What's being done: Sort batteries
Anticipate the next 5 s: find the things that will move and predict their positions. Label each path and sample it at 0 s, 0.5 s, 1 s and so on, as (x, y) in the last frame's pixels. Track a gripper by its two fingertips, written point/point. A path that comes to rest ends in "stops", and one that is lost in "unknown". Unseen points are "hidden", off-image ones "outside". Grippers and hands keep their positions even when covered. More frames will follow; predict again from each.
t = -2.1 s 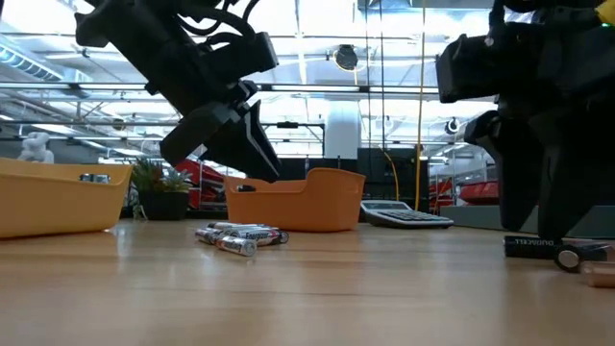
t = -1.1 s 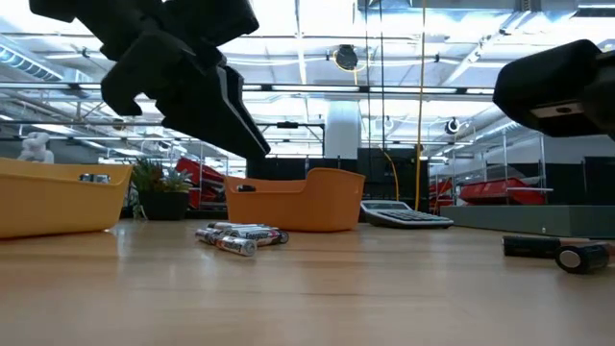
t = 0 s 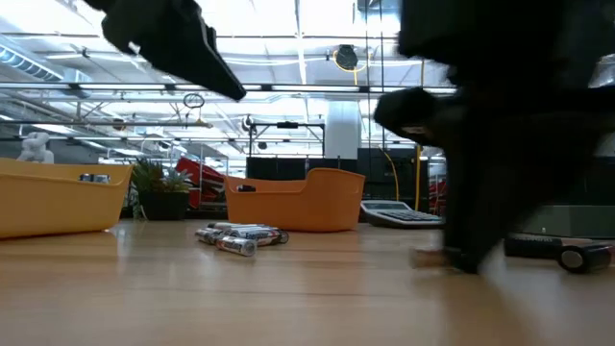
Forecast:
black and copper battery: (450, 259) (341, 184) (290, 145) hidden hidden hidden hidden hidden hidden hidden hidden
silver battery: (224, 228) (224, 228) (224, 228) (224, 228) (224, 228) (224, 228) (224, 228) (217, 212) (204, 181) hidden hidden
robot's left gripper: (245, 93)/(242, 93) (231, 132)/(228, 141) (232, 167)/(227, 172) (231, 169)/(228, 173) (237, 159)/(229, 159) (218, 174)/(206, 175) (233, 203)/(217, 206) (229, 242)/(218, 246) (172, 154)/(169, 151) (26, 150)/(6, 148) (200, 172)/(189, 166)
robot's right gripper: (442, 258)/(442, 257) (341, 186)/(341, 186) (297, 154)/(297, 154) (322, 163)/(318, 160) (377, 151)/(362, 153) (369, 151)/(358, 154) (363, 150)/(355, 154) (367, 157)/(359, 159) (365, 155)/(357, 157) (367, 157)/(358, 159) (369, 159)/(360, 161)

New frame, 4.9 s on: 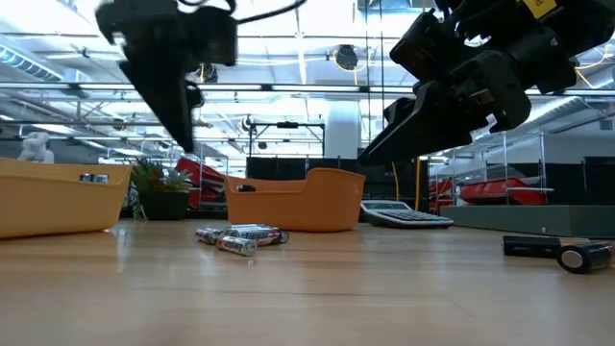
silver battery: (210, 235) (214, 235) (218, 235) (222, 234) (226, 233) stops
silver battery: (250, 229) (251, 229) (253, 229) (257, 229) (263, 229) stops
silver battery: (263, 232) (264, 232) (266, 232) (269, 232) (273, 232) stops
robot's left gripper: (190, 155)/(182, 144) (212, 227)/(190, 234) (218, 244)/(204, 250) (224, 241)/(231, 244) (238, 234)/(230, 244) (214, 222)/(191, 234) (239, 215)/(222, 225) (250, 214)/(237, 223) (252, 217)/(239, 223) (253, 186)/(229, 183) (274, 194)/(243, 192)

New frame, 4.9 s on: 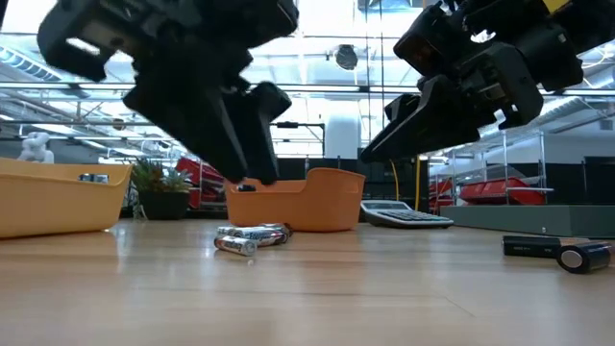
silver battery: (230, 233) hidden hidden (230, 233) (230, 233) (230, 233) (230, 233) (230, 233) (234, 233) (168, 196) (40, 161)
silver battery: (236, 245) (233, 245) (210, 238) (142, 201) (50, 158) hidden hidden hidden hidden hidden hidden
robot's left gripper: (272, 178)/(242, 173) (260, 259)/(224, 269) (223, 270)/(219, 271) (158, 208)/(154, 207) (60, 176)/(43, 179) (173, 175)/(159, 177) (236, 217)/(228, 226) (240, 223)/(227, 230) (238, 250)/(230, 253) (174, 200)/(172, 200) (28, 160)/(25, 160)
robot's right gripper: (372, 154)/(361, 157) (371, 153)/(361, 156) (372, 154)/(362, 157) (372, 153)/(361, 156) (378, 156)/(366, 160) (377, 156)/(366, 160) (380, 155)/(368, 159) (380, 156)/(368, 159) (382, 159)/(370, 162) (381, 158)/(369, 161) (383, 164)/(371, 167)

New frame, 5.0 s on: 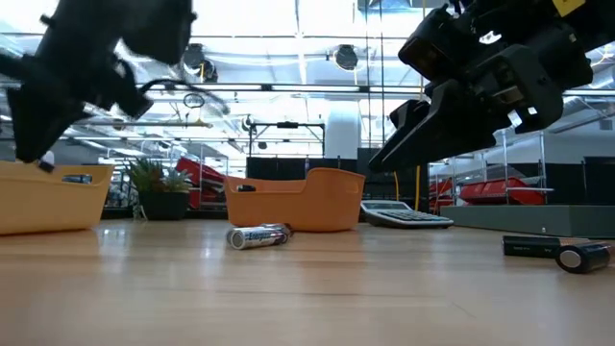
silver battery: (259, 237) (259, 237) (259, 237) (273, 239) (290, 241) (308, 242) (326, 243) (344, 245) (284, 171) (239, 95) (235, 81)
robot's left gripper: (28, 160)/(25, 160) (60, 154)/(48, 153) (253, 155)/(249, 151) (245, 213)/(241, 212) (244, 240)/(243, 242) (216, 195)/(215, 195) (60, 168)/(58, 168) outside (95, 146)/(95, 147) (157, 104)/(144, 118) (222, 73)/(209, 100)
robot's right gripper: (383, 164)/(371, 167) (382, 163)/(370, 166) (384, 169)/(372, 171) (385, 169)/(372, 171) (385, 169)/(372, 171) (383, 185)/(363, 182) (368, 257)/(346, 243) (358, 267)/(355, 265) (300, 184)/(298, 184) (225, 78)/(224, 81) (234, 73)/(233, 76)

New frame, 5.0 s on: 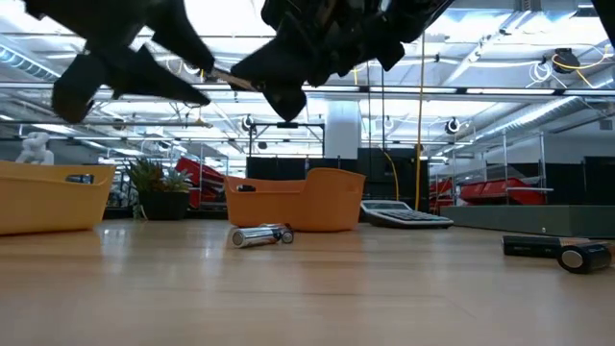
silver battery: (235, 81) (237, 87) (241, 89) (70, 145) hidden hidden hidden hidden hidden hidden hidden
silver battery: (257, 236) (257, 236) (257, 236) (257, 236) (257, 236) (257, 236) (257, 236) (254, 236) (211, 200) (109, 132) hidden
robot's left gripper: (222, 73)/(209, 100) (241, 77)/(231, 95) (239, 87)/(235, 94) (53, 134)/(45, 136) (4, 135)/outside (198, 156)/(190, 160) (254, 199)/(264, 195) (255, 244)/(264, 252) (221, 204)/(221, 205) (54, 142)/(51, 146) (142, 140)/(141, 143)
robot's right gripper: (234, 73)/(233, 76) (233, 84)/(233, 88) (234, 76)/(232, 93) (262, 130)/(261, 143) (289, 152)/(283, 162) (344, 191)/(329, 191) (368, 204)/(356, 198) (391, 243)/(379, 233) (367, 215)/(355, 207) (366, 214)/(355, 207) (345, 206)/(335, 199)

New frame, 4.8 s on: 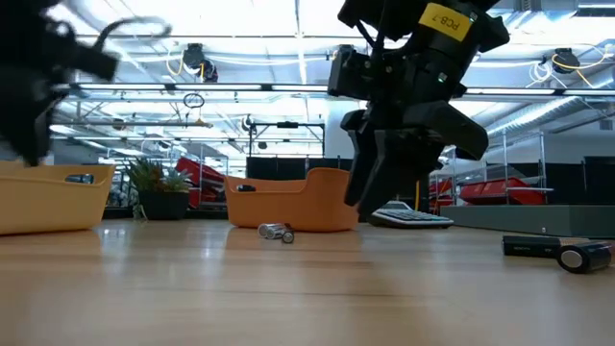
silver battery: (268, 230) (267, 230) (266, 230) (265, 230) (266, 230) (240, 191) (77, 130) hidden hidden hidden hidden
silver battery: (277, 232) (284, 232) (291, 233) (298, 234) (299, 234) (300, 234) (295, 233) (273, 230) (258, 228) (250, 227) (228, 227)
silver and black battery: (287, 235) (292, 235) (296, 235) (301, 235) (303, 236) (304, 236) (304, 235) (309, 236) stops
robot's left gripper: (45, 155)/(35, 165) (234, 148)/(242, 148) (275, 195)/(289, 195) (266, 228)/(281, 232) (260, 245)/(263, 247) (246, 196)/(247, 197) (86, 133)/(86, 132) outside (180, 145)/(185, 148) (236, 212)/(245, 220) (244, 245)/(245, 246)
robot's right gripper: (360, 211)/(349, 203) (340, 224)/(334, 218) (347, 231)/(340, 224) (346, 207)/(339, 202) (332, 205)/(325, 200) (312, 191)/(306, 188) (311, 224)/(309, 220) (312, 219)/(310, 216) (315, 211)/(309, 208) (316, 210)/(310, 208) (323, 218)/(316, 215)

